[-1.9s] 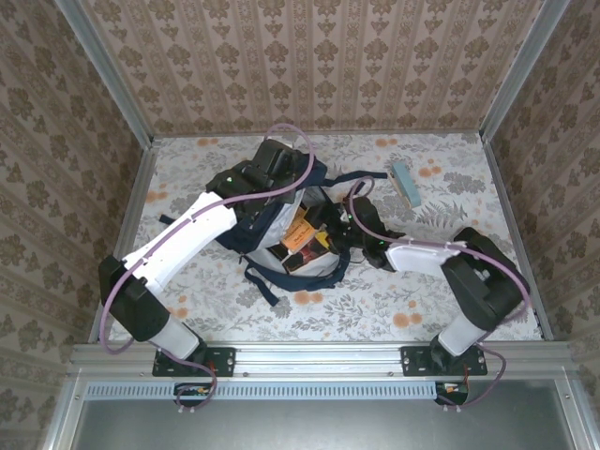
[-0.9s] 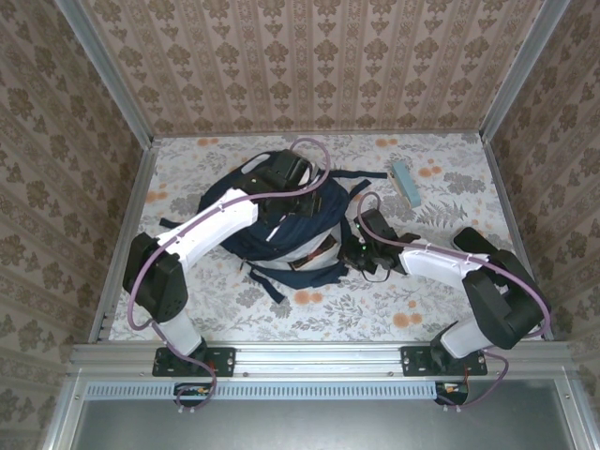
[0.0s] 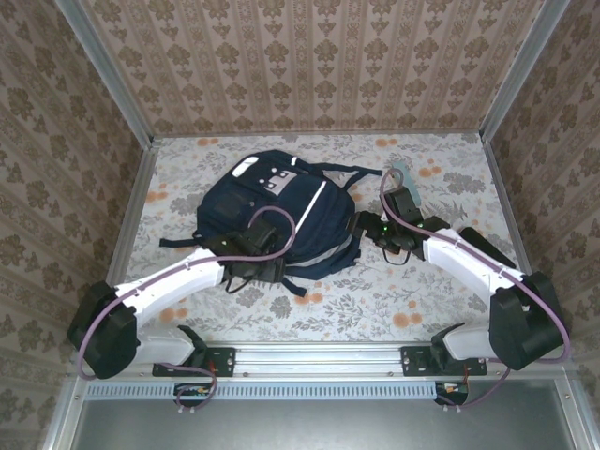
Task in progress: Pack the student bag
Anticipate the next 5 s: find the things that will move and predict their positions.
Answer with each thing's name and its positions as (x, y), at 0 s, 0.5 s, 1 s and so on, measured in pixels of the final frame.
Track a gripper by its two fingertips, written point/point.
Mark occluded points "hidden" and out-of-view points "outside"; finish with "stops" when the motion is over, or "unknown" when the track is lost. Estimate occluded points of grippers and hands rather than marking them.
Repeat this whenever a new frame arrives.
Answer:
left gripper: (284, 263)/(280, 280) (273, 266)/(269, 281) (270, 268)/(266, 280) (266, 271)/(264, 277) (266, 272)/(264, 276) (278, 274)/(276, 278) (291, 275)/(289, 278) (308, 267)/(304, 278) (313, 254)/(308, 275) (267, 247)/(270, 260) (267, 250)/(269, 261)
right gripper: (355, 215)/(349, 232) (347, 211)/(342, 227) (333, 222)/(330, 236) (329, 226)/(326, 240) (328, 226)/(325, 240) (328, 231)/(325, 242) (325, 234)/(323, 243) (331, 229)/(328, 240) (333, 230)/(330, 244) (297, 268)/(300, 282) (299, 269)/(302, 281)

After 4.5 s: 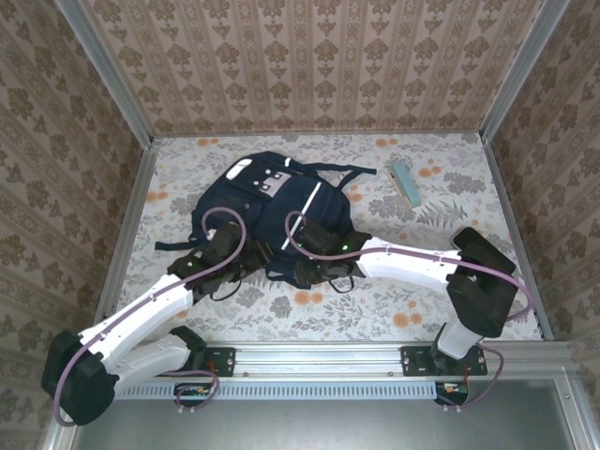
left gripper: (267, 247)/(270, 260) (267, 250)/(269, 261) (268, 254)/(268, 262) (268, 258)/(267, 263) (266, 260)/(266, 265) (257, 252)/(258, 257) (236, 234)/(237, 239) (239, 240)/(243, 247) (250, 248)/(252, 255) (250, 259)/(251, 262) (249, 259)/(250, 262)
right gripper: (297, 268)/(300, 282) (299, 269)/(302, 281) (300, 271)/(303, 280) (302, 272)/(305, 279) (322, 264)/(325, 269) (330, 260)/(333, 264) (295, 267)/(298, 277) (273, 263)/(277, 274) (270, 262)/(274, 272) (289, 267)/(292, 272) (321, 252)/(323, 257)

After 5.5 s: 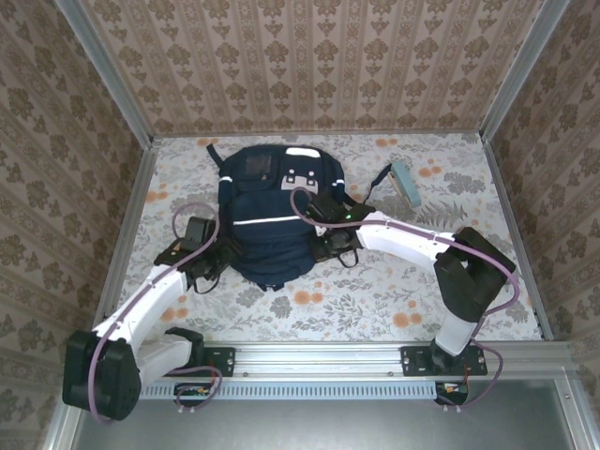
left gripper: (238, 247)/(239, 251) (242, 249)/(243, 253) (245, 251)/(246, 255) (246, 252)/(247, 255) (248, 248)/(249, 252) (248, 228)/(253, 239) (259, 216)/(263, 232) (279, 215)/(280, 233) (304, 221)/(301, 238) (328, 227)/(322, 244) (336, 236)/(327, 248)
right gripper: (316, 254)/(319, 259) (312, 255)/(315, 260) (309, 256)/(312, 261) (313, 247)/(316, 252) (320, 231)/(323, 236) (324, 220)/(325, 233) (303, 233)/(317, 249) (306, 236)/(321, 252) (328, 228)/(334, 244) (350, 221)/(347, 235) (376, 224)/(373, 235)

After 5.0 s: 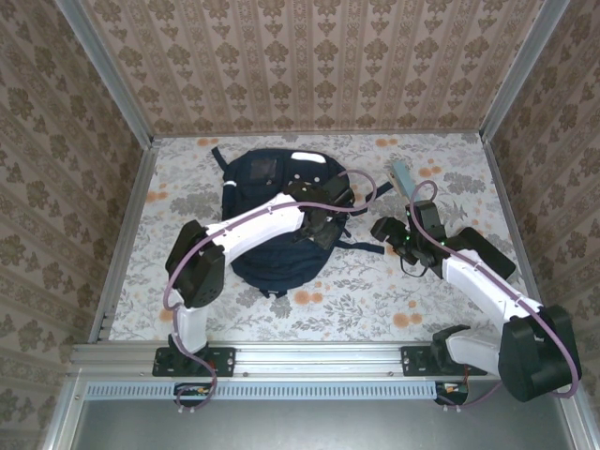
left gripper: (336, 236)/(327, 248) (333, 240)/(325, 250) (314, 240)/(309, 246) (314, 240)/(309, 246) (313, 240)/(309, 246) (313, 240)/(308, 246) (313, 240)/(308, 246) (313, 240)/(308, 246) (313, 240)/(308, 246) (309, 238)/(304, 244) (305, 238)/(300, 243)
right gripper: (376, 224)/(373, 235) (373, 227)/(370, 238) (354, 206)/(356, 223) (345, 198)/(346, 211) (336, 189)/(337, 198) (332, 187)/(332, 195) (332, 187)/(333, 193) (332, 188)/(333, 193) (335, 193)/(336, 200) (342, 207)/(343, 215) (327, 224)/(329, 235)

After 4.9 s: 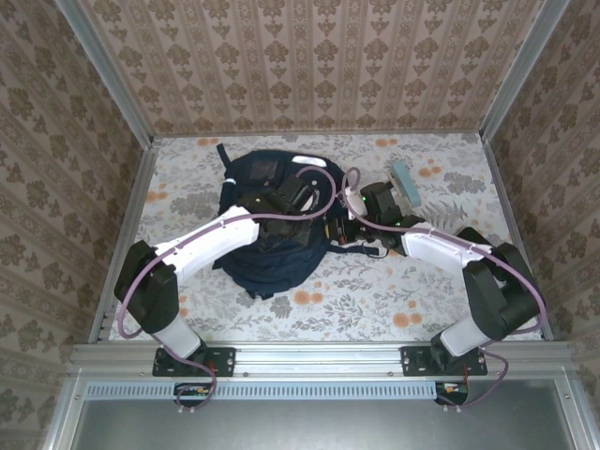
navy blue backpack: (277, 217) (277, 216) (275, 216) (273, 216) (273, 217) (273, 217) (273, 217) (273, 217) (281, 217) (292, 211) (292, 211)
left gripper: (306, 238)/(301, 244) (303, 237)/(299, 242) (298, 238)/(294, 243) (294, 238)/(290, 244) (293, 238)/(289, 244) (293, 238)/(289, 244) (293, 238)/(289, 243) (295, 233)/(292, 239) (304, 204)/(303, 221) (310, 220)/(303, 238) (322, 230)/(313, 239)
right gripper: (327, 226)/(329, 236) (329, 217)/(330, 228) (319, 221)/(323, 230) (316, 221)/(321, 231) (314, 219)/(320, 229) (314, 220)/(320, 230) (314, 222)/(320, 231) (312, 238)/(318, 247) (327, 233)/(331, 243) (345, 211)/(347, 221) (346, 208)/(348, 218)

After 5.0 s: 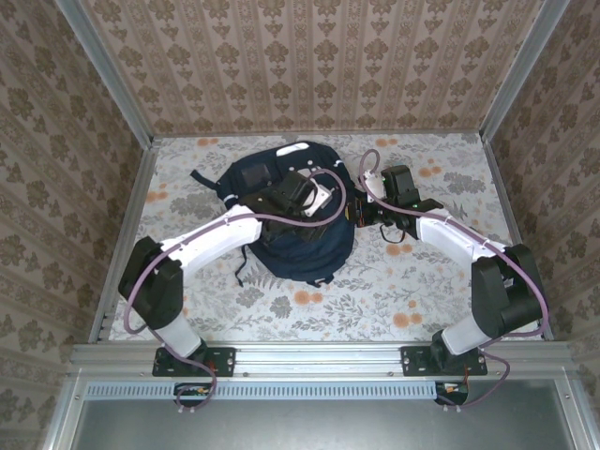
left gripper: (322, 230)/(313, 239) (312, 228)/(307, 234) (313, 220)/(310, 225) (313, 211)/(312, 217) (312, 205)/(311, 211) (309, 203)/(308, 214) (302, 200)/(301, 217) (307, 238)/(308, 254) (310, 239)/(313, 252) (311, 240)/(314, 251) (307, 242)/(309, 254)
right gripper: (346, 208)/(348, 218) (346, 211)/(348, 221) (322, 239)/(326, 249) (310, 245)/(313, 255) (312, 233)/(312, 243) (316, 218)/(316, 225) (319, 202)/(318, 209) stops

